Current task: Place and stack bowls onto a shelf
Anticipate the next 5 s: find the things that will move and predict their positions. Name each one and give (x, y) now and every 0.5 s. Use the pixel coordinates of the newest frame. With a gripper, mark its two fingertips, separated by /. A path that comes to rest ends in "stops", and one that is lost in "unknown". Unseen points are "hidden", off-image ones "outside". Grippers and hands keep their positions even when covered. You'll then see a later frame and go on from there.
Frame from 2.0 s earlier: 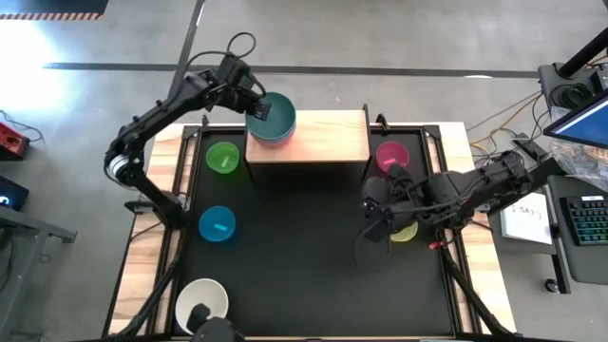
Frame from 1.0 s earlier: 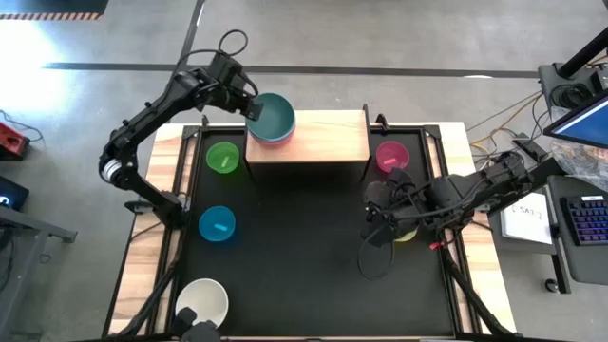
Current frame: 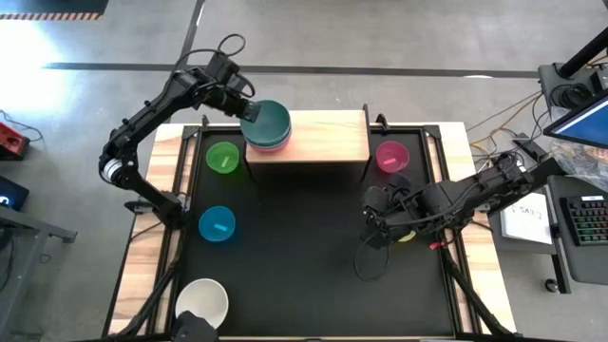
white bowl: (201, 307) (201, 307) (201, 307) (201, 307) (201, 307) (201, 307) (201, 307) (201, 305) (221, 294) (245, 250) (264, 161)
left gripper: (246, 122)/(242, 122) (249, 118)/(238, 118) (243, 145)/(232, 145) (229, 189)/(218, 185) (213, 255)/(204, 247) (208, 292)/(197, 287) (206, 295)/(197, 287) (206, 291)/(200, 285) (214, 286)/(210, 284) (231, 256)/(227, 256) (245, 173)/(241, 175)

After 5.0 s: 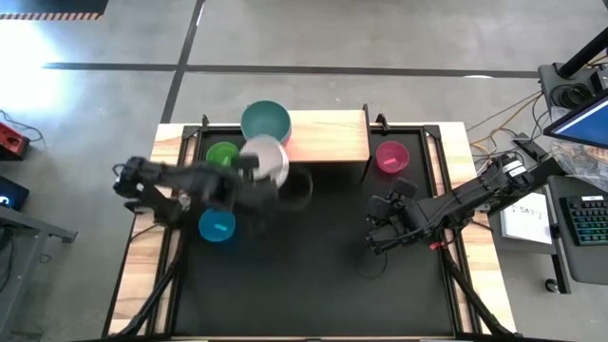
white bowl: (264, 161) (265, 113) (265, 113) (265, 115) (265, 116) (265, 118) (265, 119) stops
left gripper: (245, 173)/(241, 175) (247, 126)/(243, 128) (247, 126)/(243, 127) (247, 126)/(243, 128) (247, 127)/(243, 129) (247, 128)/(243, 130) (247, 128)/(243, 130) (249, 127)/(239, 131) (246, 127)/(234, 132) (246, 131)/(234, 136) (254, 145)/(242, 149)
right gripper: (389, 213)/(401, 217) (389, 213)/(401, 217) (389, 214)/(401, 217) (389, 214)/(401, 218) (389, 214)/(401, 218) (389, 214)/(401, 218) (389, 214)/(401, 218) (389, 214)/(401, 218) (390, 215)/(402, 218) (396, 219)/(408, 223) (405, 225)/(416, 229)

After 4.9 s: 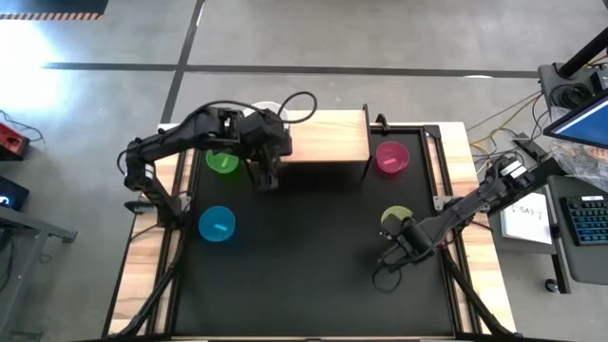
small yellow bowl: (399, 223) (399, 223) (401, 225) (386, 210) (360, 183) (348, 150) (340, 135) stops
left gripper: (254, 143)/(241, 148) (255, 150)/(243, 154) (256, 152)/(243, 157) (254, 153)/(242, 158) (252, 155)/(240, 159) (251, 156)/(238, 161) (249, 157)/(237, 162) stops
right gripper: (405, 224)/(416, 229) (408, 226)/(416, 230) (413, 228)/(418, 230) (400, 213)/(404, 215) (375, 188)/(378, 189) (363, 155)/(367, 157) (355, 140)/(359, 142) (353, 140)/(357, 142) (354, 140)/(359, 142) (353, 139)/(363, 142) (360, 138)/(371, 142)

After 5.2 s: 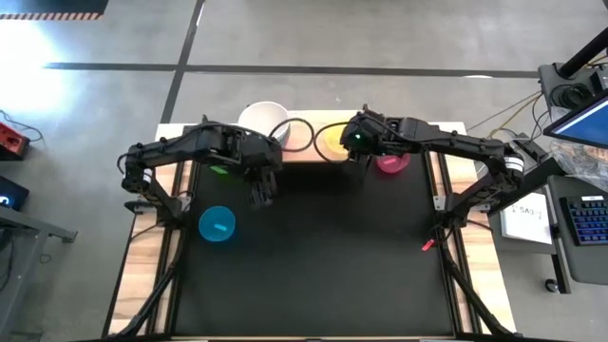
small blue bowl: (217, 223) (217, 223) (217, 223) (217, 223) (217, 225) (217, 224) (215, 222) (214, 220) (239, 225) (265, 229) (291, 233)
left gripper: (247, 163)/(235, 168) (229, 196)/(216, 195) (219, 216)/(207, 211) (215, 219)/(204, 213) (212, 217)/(206, 212) (210, 215)/(207, 212) (210, 214)/(206, 211) (209, 213)/(205, 210) (232, 221)/(229, 219) (256, 229)/(252, 228) (279, 237)/(275, 237)
right gripper: (364, 138)/(375, 142) (377, 143)/(388, 147) (384, 153)/(396, 157) (385, 161)/(396, 164) (385, 162)/(396, 166) (385, 162)/(396, 166) (385, 162)/(396, 166) (385, 162)/(396, 166) (380, 176)/(390, 182) (376, 190)/(384, 197) (371, 203)/(378, 213)

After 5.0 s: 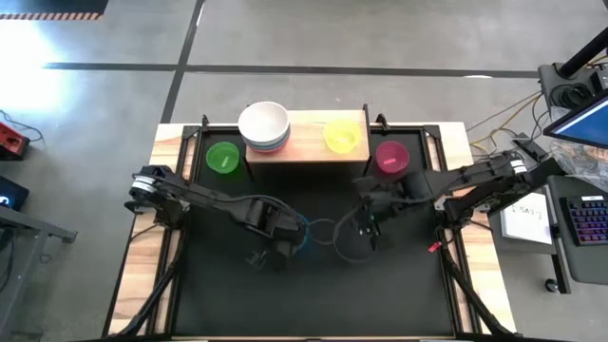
small blue bowl: (291, 233) (316, 240) (327, 244) (332, 247) (336, 246) (345, 226) (354, 168) (350, 116) (341, 125) (342, 131) (343, 132)
left gripper: (279, 237)/(275, 237) (304, 244)/(300, 245) (315, 249)/(311, 251) (321, 252)/(317, 254) (327, 248)/(321, 257) (329, 231)/(325, 246) (315, 211)/(311, 225) (298, 203)/(294, 218) (292, 201)/(287, 215) (279, 199)/(274, 213) (258, 194)/(253, 207)
right gripper: (371, 203)/(378, 213) (353, 221)/(361, 231) (344, 232)/(351, 242) (345, 241)/(349, 246) (348, 241)/(351, 244) (356, 221)/(359, 224) (368, 168)/(371, 170) (363, 121)/(367, 123) (354, 129)/(359, 131) (357, 131)/(365, 134) (363, 128)/(374, 131)

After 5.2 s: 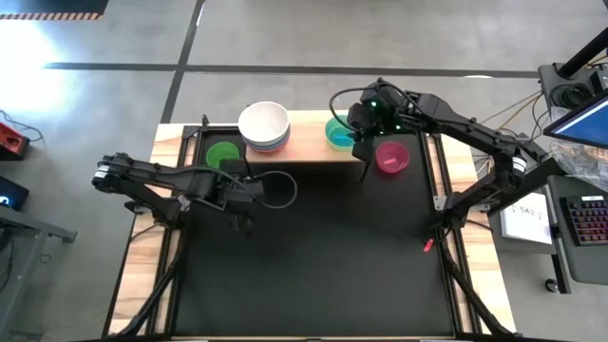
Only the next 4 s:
left gripper: (249, 192)/(244, 205) (229, 190)/(224, 203) (228, 183)/(224, 197) (224, 167)/(218, 177) (220, 154)/(210, 159) (217, 151)/(205, 154) (215, 159)/(206, 158) (214, 159)/(210, 157) (217, 152)/(213, 150)
right gripper: (366, 126)/(377, 130) (371, 131)/(383, 135) (374, 132)/(386, 136) (375, 133)/(387, 137) (378, 135)/(389, 139) (386, 136)/(397, 140) (396, 136)/(407, 140) (401, 136)/(412, 140) (401, 138)/(412, 142)

